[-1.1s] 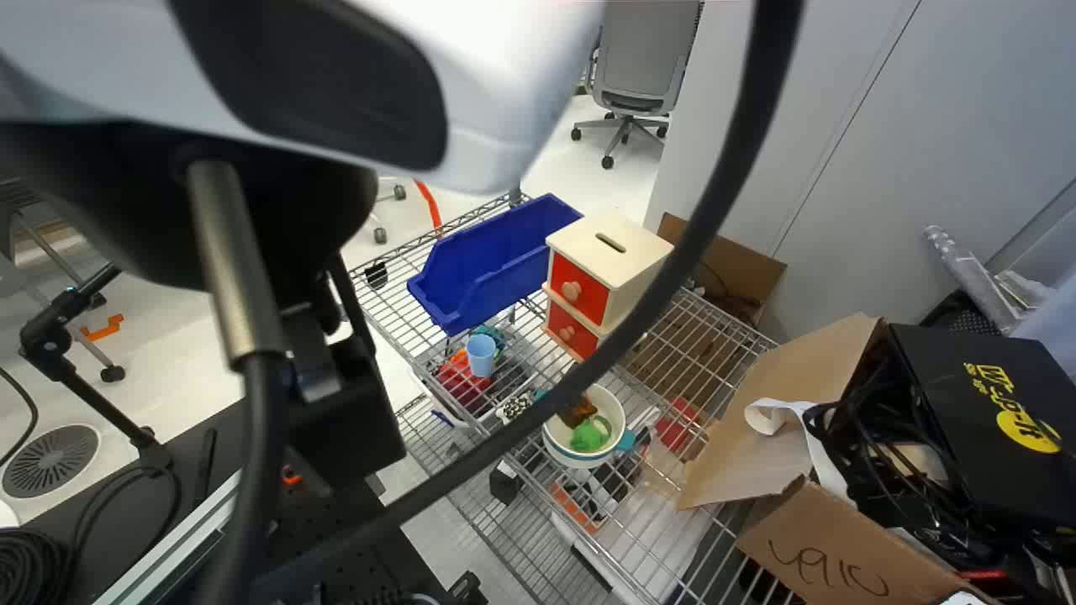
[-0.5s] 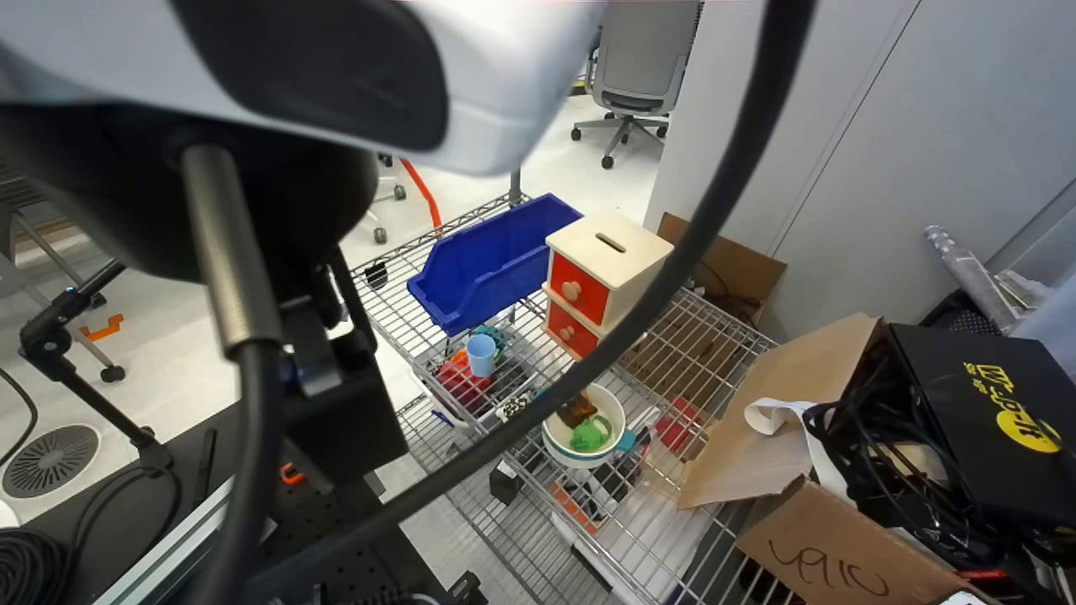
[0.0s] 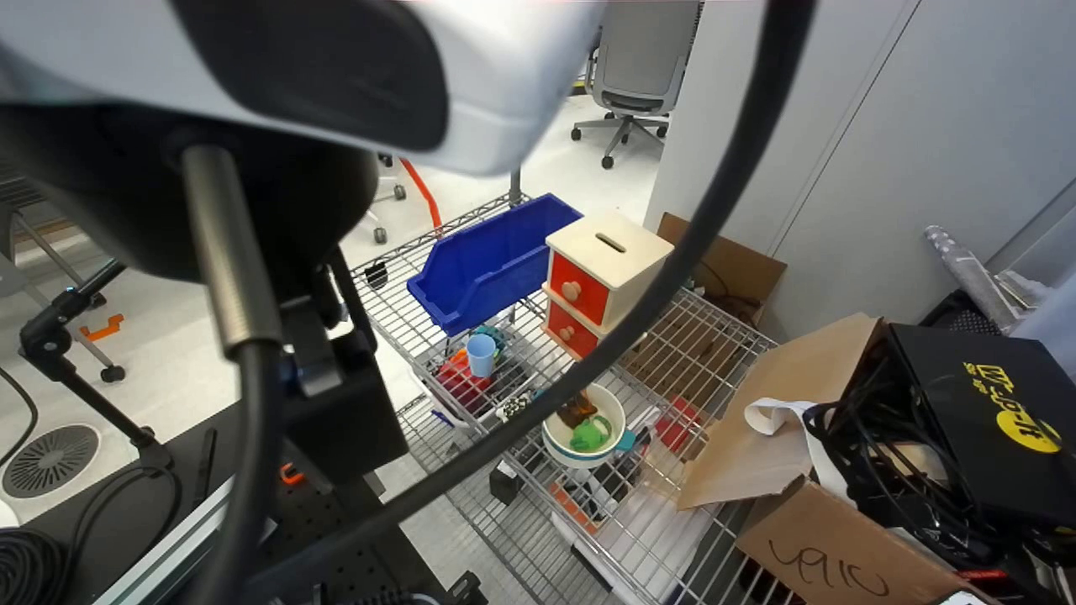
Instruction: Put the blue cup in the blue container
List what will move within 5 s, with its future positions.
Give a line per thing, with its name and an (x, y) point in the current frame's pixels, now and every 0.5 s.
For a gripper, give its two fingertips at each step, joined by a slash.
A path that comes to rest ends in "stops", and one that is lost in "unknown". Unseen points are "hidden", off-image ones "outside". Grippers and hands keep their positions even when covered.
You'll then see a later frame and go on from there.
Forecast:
gripper: (365, 430)/(312, 293) (365, 430)/(312, 293) (365, 394)/(311, 274) (404, 310)/(356, 256) (449, 331)/(403, 295) (473, 324)/(430, 294) (504, 331)/(465, 301) (502, 362)/(465, 332) (494, 371)/(457, 342) (499, 367)/(468, 345) (497, 356)/(480, 344)

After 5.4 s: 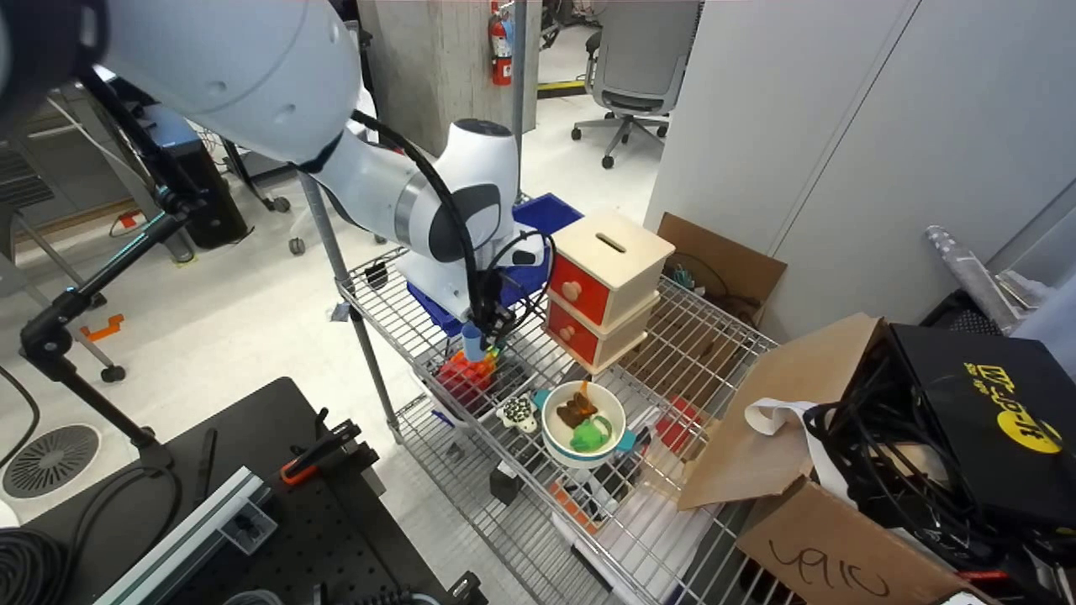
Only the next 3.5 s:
light blue cup: (472, 341) (421, 294) (412, 239) (451, 264) (453, 278) (446, 289) (446, 295) (450, 299)
gripper: (486, 346)/(469, 334) (433, 294)/(414, 284) (425, 239)/(405, 233) (472, 264)/(453, 257) (465, 292)/(448, 285) (456, 297)/(438, 290) (462, 292)/(440, 283) (467, 288)/(430, 271)

